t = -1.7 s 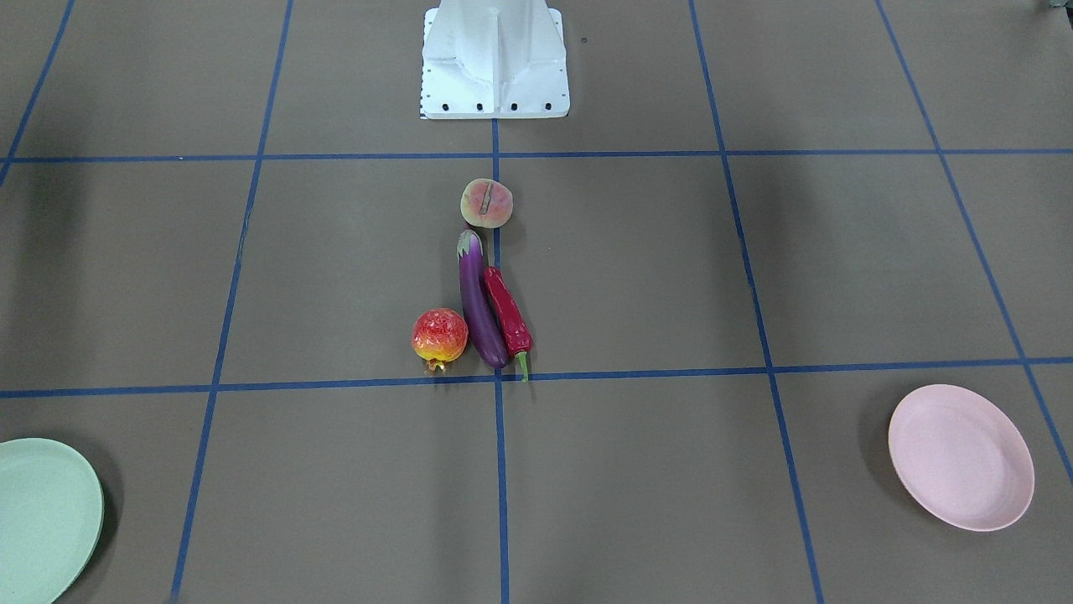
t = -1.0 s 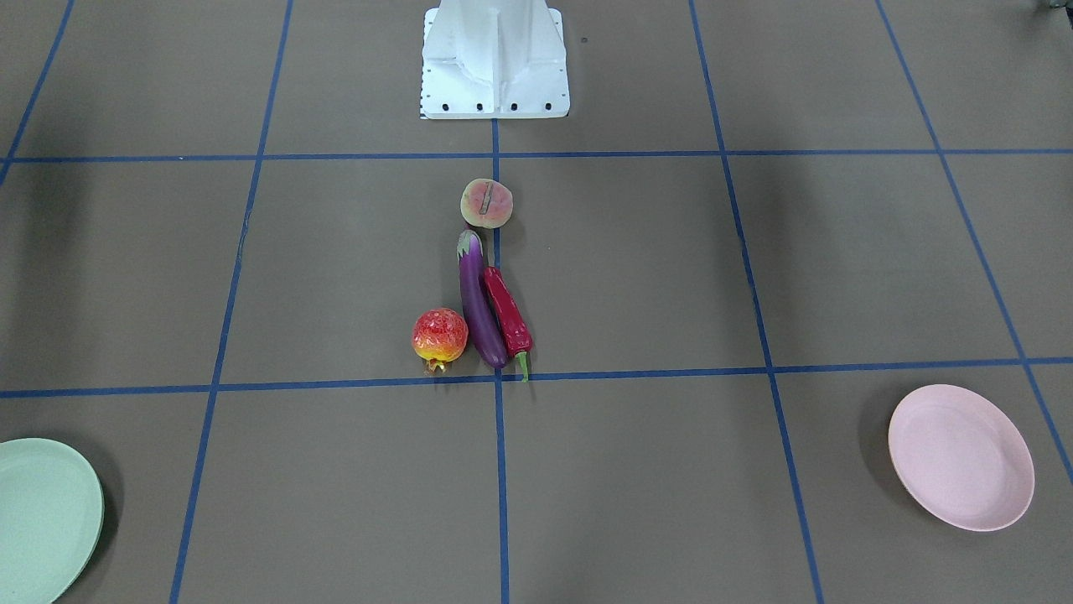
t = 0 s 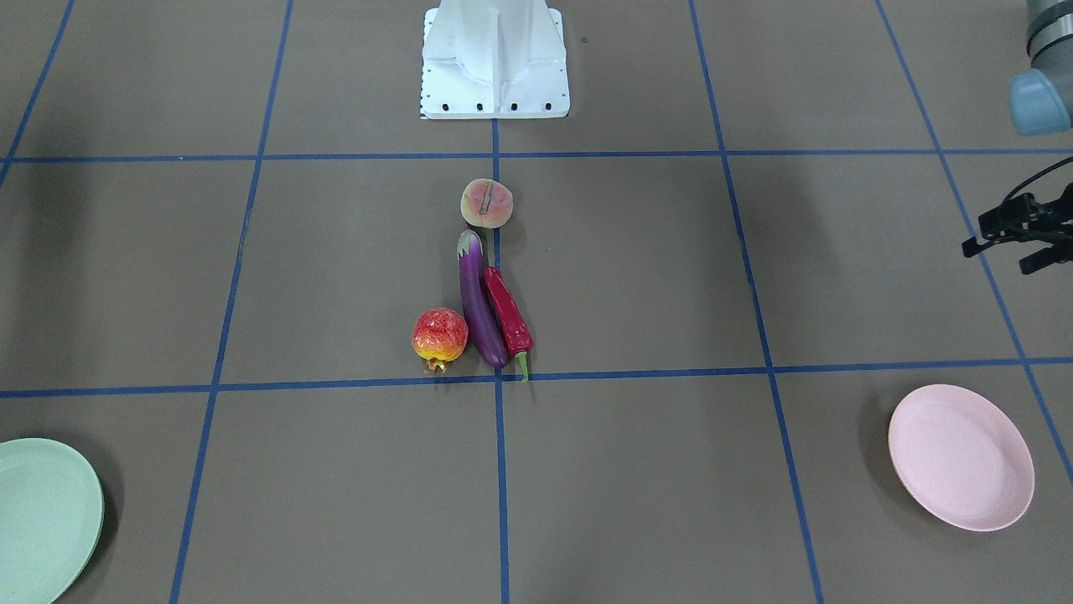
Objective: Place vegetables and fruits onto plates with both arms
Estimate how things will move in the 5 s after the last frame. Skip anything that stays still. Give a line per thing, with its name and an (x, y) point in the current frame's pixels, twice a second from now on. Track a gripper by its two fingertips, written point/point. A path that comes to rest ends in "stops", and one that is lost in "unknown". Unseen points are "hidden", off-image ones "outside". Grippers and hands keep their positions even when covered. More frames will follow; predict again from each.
purple eggplant: (480, 302) (480, 302) (480, 302) (480, 302) (480, 302) (480, 302) (480, 302) (480, 302) (480, 302) (535, 332) (593, 363)
robot's left gripper: (1018, 269)/(964, 253) (831, 273)/(780, 257) (653, 256)/(598, 243) (555, 229)/(498, 220) (519, 230)/(462, 224) (518, 226)/(462, 221) (517, 232)/(461, 227) (503, 257)/(447, 253) (498, 262)/(452, 260) (481, 266)/(459, 266) (527, 300)/(503, 303)

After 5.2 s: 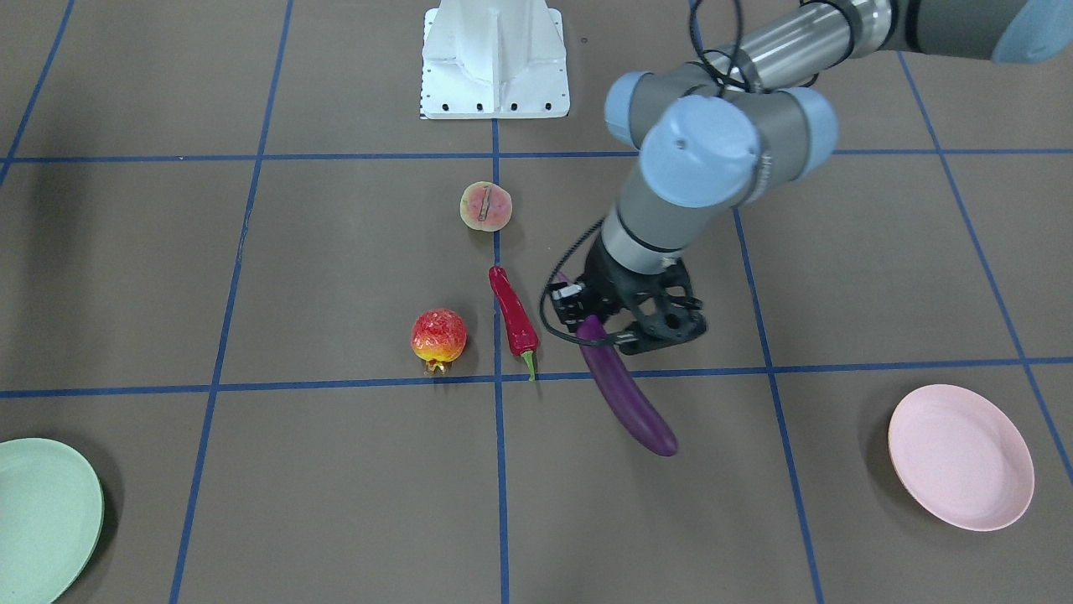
purple eggplant: (617, 376) (773, 412) (929, 447) (987, 465) (992, 472) (997, 480) (987, 477) stops
red-yellow pomegranate: (439, 337) (439, 337) (439, 337) (439, 337) (439, 337) (439, 337) (438, 337) (436, 338) (433, 340) (383, 359) (208, 425)
robot's left gripper: (591, 320)/(567, 325) (791, 365)/(769, 368) (928, 397)/(906, 402) (983, 417)/(959, 422) (1024, 422)/(960, 434) (989, 413)/(929, 427) (898, 390)/(843, 408) (847, 374)/(793, 393) (788, 363)/(736, 384) (635, 323)/(584, 345) (534, 290)/(482, 312)
robot's right gripper: outside (20, 259)/outside (184, 269)/(124, 310) (292, 267)/(229, 302) (399, 271)/(338, 291) (453, 319)/(395, 321) (453, 342)/(395, 341) (462, 341)/(405, 339) (462, 342)/(406, 339) (443, 354)/(396, 351) (247, 429)/(193, 423)

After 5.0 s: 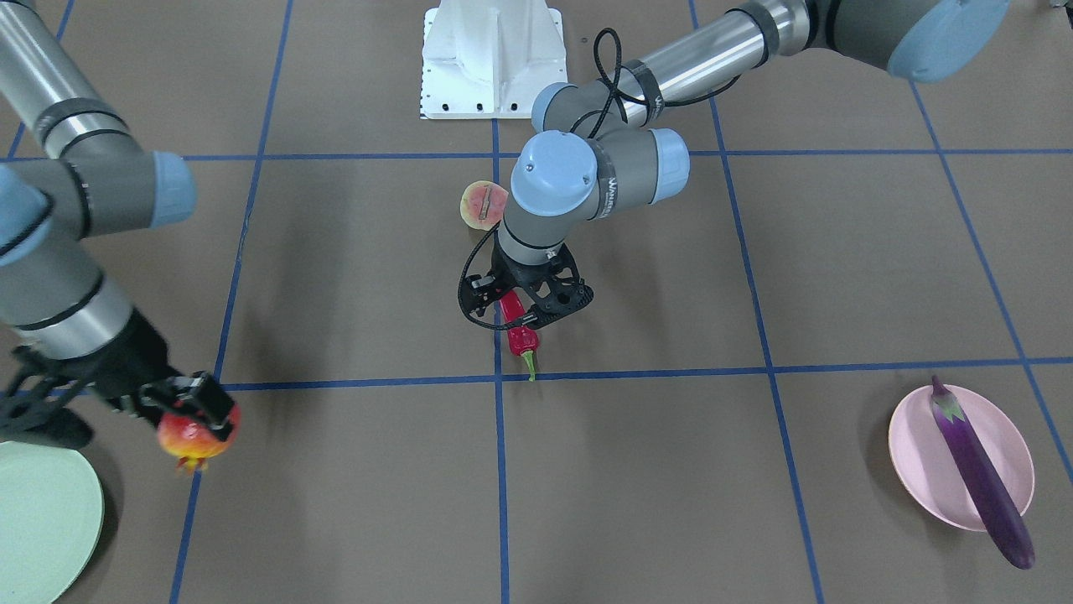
red chili pepper: (515, 319) (517, 330) (549, 348) (643, 380) (814, 402) (919, 429) (930, 449) (941, 469) (946, 476) stops
robot's left gripper: (530, 289)/(479, 311) (512, 293)/(479, 308) (518, 322)/(503, 329) (631, 352)/(616, 359) (805, 366)/(791, 372) (923, 401)/(906, 407) (954, 444)/(936, 451) (976, 449)/(915, 470) (959, 442)/(897, 465) (954, 372)/(892, 392) (957, 275)/(898, 287)
robot's right gripper: (227, 436)/(173, 430) outside outside (17, 499)/outside (192, 404)/(128, 396) (391, 264)/(337, 262) (461, 188)/(408, 189) (486, 188)/(435, 186) (505, 198)/(455, 194) (507, 205)/(458, 200) (508, 210)/(459, 204)

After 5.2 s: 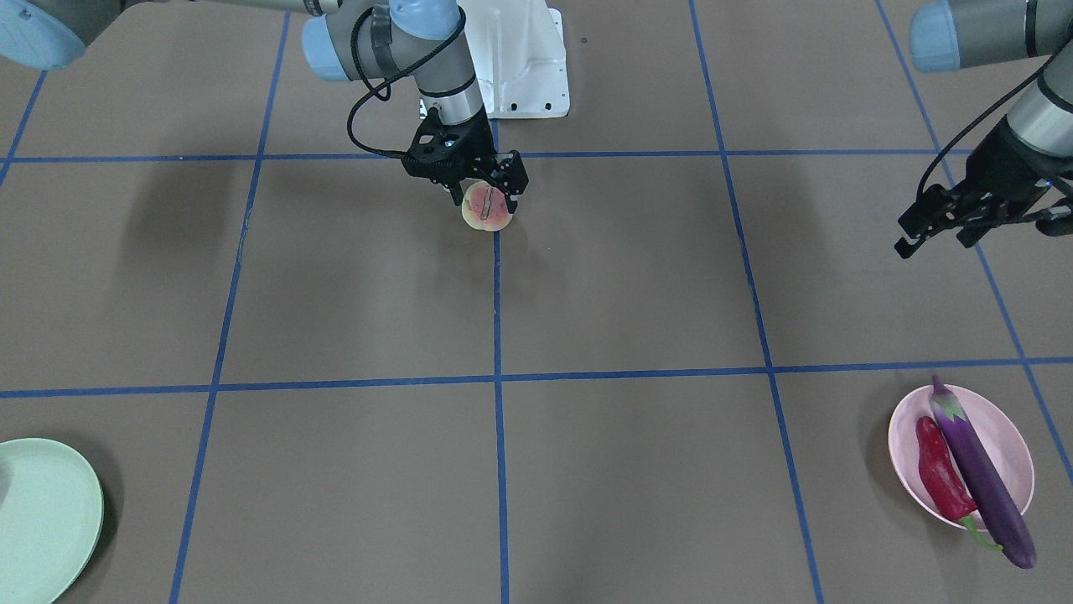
pink peach: (486, 205) (471, 225) (413, 281) (275, 366) (166, 423) (57, 481) (17, 500) stops
robot's left gripper: (960, 245)/(902, 254) (967, 221)/(909, 229) (972, 209)/(913, 217) (989, 198)/(927, 204) (991, 198)/(929, 203) (990, 197)/(927, 201) (993, 196)/(929, 199) (1028, 186)/(959, 183) (1049, 175)/(978, 170) outside/(1009, 176) outside/(1037, 185)
robot's right gripper: (512, 213)/(463, 206) (508, 219)/(464, 212) (437, 292)/(387, 285) (223, 427)/(160, 414) (77, 496)/(15, 476) (27, 521)/outside (36, 519)/outside outside outside outside outside

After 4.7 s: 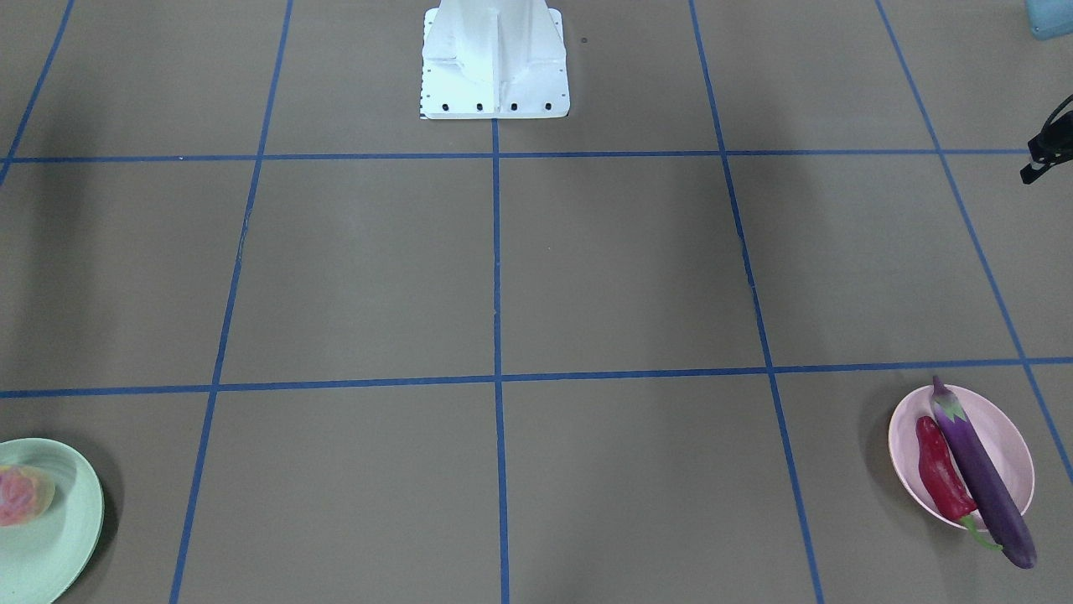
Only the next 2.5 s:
robot's left gripper: outside/(1025, 180) outside/(1039, 184) outside/(1042, 182) outside/(1042, 182) outside/(1044, 191) outside/(1045, 192)

